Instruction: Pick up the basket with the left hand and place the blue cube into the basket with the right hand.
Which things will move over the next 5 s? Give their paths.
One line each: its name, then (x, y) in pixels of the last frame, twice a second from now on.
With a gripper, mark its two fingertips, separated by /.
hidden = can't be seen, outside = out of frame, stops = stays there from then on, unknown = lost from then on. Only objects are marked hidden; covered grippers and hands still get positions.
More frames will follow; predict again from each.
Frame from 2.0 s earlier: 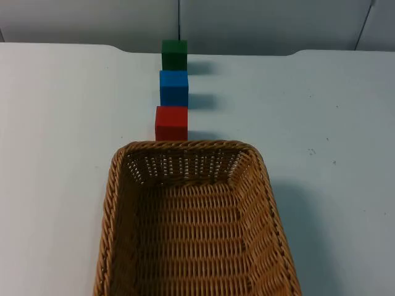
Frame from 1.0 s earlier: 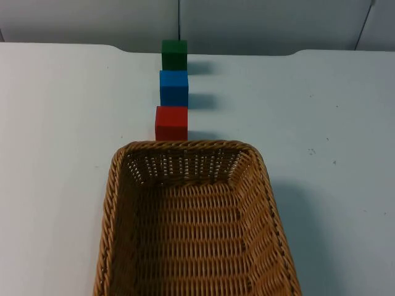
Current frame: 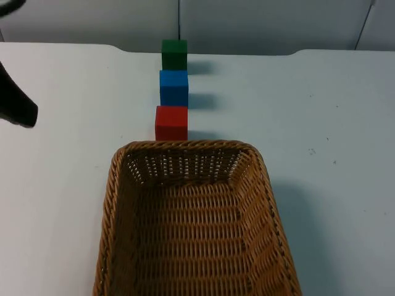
brown wicker basket: (195, 234) (195, 234) (195, 234) (191, 233) (163, 224) (90, 203) (26, 157) (26, 174) stops
left gripper: (31, 126)/(0, 133) (86, 204)/(21, 213) (111, 240)/(42, 246) (122, 260)/(62, 261) (100, 236)/(74, 234) outside outside outside outside outside outside

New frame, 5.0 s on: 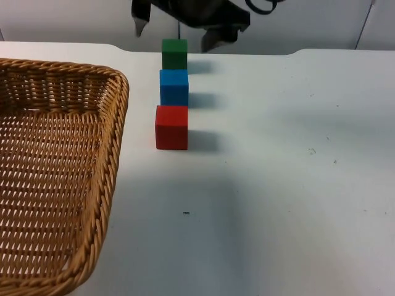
brown wicker basket: (26, 175) (26, 174) (27, 173) (27, 173) (27, 173) (27, 173) (25, 172) (26, 168) stops
blue cube: (174, 89) (174, 89) (174, 89) (174, 89) (179, 88) (196, 41) hidden (127, 0) (87, 55) (57, 109) (58, 119)
right gripper: (138, 36)/(204, 51) (147, 77)/(207, 89) (150, 81)/(206, 93) (151, 85)/(199, 96) (162, 86)/(194, 92) (178, 37)/(212, 41) outside outside (41, 98)/(85, 80) (36, 115)/(80, 97) (26, 123)/(91, 98)

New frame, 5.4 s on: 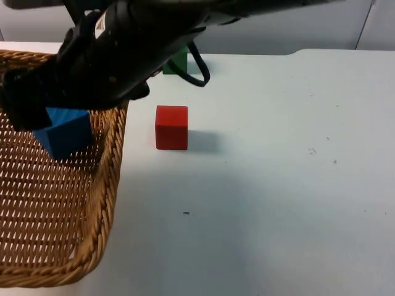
brown wicker basket: (26, 166) (27, 166) (25, 162) (22, 160) (31, 184) (34, 188) stops
blue cube: (60, 125) (59, 124) (56, 121) (50, 122) (58, 151) (62, 154) stops
right gripper: (18, 129)/(101, 97) (19, 27)/(111, 0) outside outside outside outside outside outside outside outside outside

